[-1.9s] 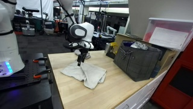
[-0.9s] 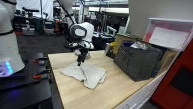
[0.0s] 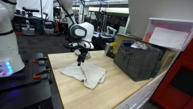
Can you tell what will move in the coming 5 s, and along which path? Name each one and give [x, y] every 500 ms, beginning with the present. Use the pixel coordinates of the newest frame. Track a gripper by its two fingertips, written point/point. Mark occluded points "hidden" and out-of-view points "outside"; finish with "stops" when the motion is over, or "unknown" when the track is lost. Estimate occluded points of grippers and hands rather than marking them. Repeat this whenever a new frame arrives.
light grey towel: [86, 73] [86, 73] [86, 73] [86, 73] [86, 73] [86, 73] [86, 73] [86, 73] [86, 73] [86, 72] [86, 69]
gripper: [79, 66]/[83, 62] [86, 60]/[89, 57] [93, 62]/[96, 60] [100, 67]/[104, 64] [101, 71]/[103, 69] [102, 70]/[103, 69] [101, 65]/[101, 65] [103, 69]/[104, 68] [102, 72]/[103, 71] [102, 70]/[102, 70] [99, 62]/[99, 62]

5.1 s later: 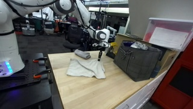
gripper: [99, 61]/[99, 61] [97, 57]/[98, 56] [95, 57]/[96, 55] [88, 61]/[91, 59] [79, 66]/[82, 63] [73, 67]/[77, 63] [76, 67]/[81, 64] [74, 69]/[79, 66] [70, 71]/[77, 67] stops

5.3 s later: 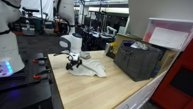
light grey towel: [87, 68] [88, 68] [89, 68] [92, 66] [95, 64] [97, 66] [97, 67] stops
gripper: [72, 71]/[77, 69] [75, 71]/[76, 70] [78, 67]/[78, 67] [87, 61]/[87, 61] [94, 58]/[94, 58] [98, 61]/[98, 61] [100, 64]/[100, 64] [99, 65]/[102, 65] [97, 61]/[102, 60] [92, 63]/[97, 62] [93, 64]/[95, 63]

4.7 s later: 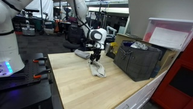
gripper: [92, 64]/[96, 63] [93, 63]/[94, 63] [93, 59]/[94, 59] [97, 55]/[97, 55] [101, 54]/[101, 54] [102, 56]/[105, 55] [97, 60]/[102, 59] [94, 68]/[99, 67] [96, 70]/[99, 69] [96, 65]/[101, 63] [95, 66]/[100, 64]

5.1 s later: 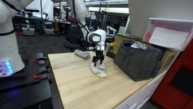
gripper: [96, 66]/[101, 64] [98, 68]/[102, 66] [100, 68]/[101, 67] [101, 68]/[101, 67] [105, 66]/[106, 66] [109, 64]/[112, 63] [102, 61]/[107, 59] [98, 60]/[101, 57] [93, 59]/[96, 56] [93, 62]/[95, 59] [93, 63]/[95, 62]

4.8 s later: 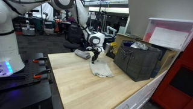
light grey towel: [101, 69] [100, 68] [100, 68] [97, 67] [94, 67] stops
gripper: [93, 64]/[95, 61] [93, 63]/[94, 62] [92, 63]/[92, 62] [87, 63]/[87, 63] [83, 64]/[83, 63] [88, 58]/[85, 57] [91, 59]/[90, 56] [96, 63]/[98, 60] [96, 68]/[100, 64] [98, 70]/[99, 66] [98, 71]/[98, 67]

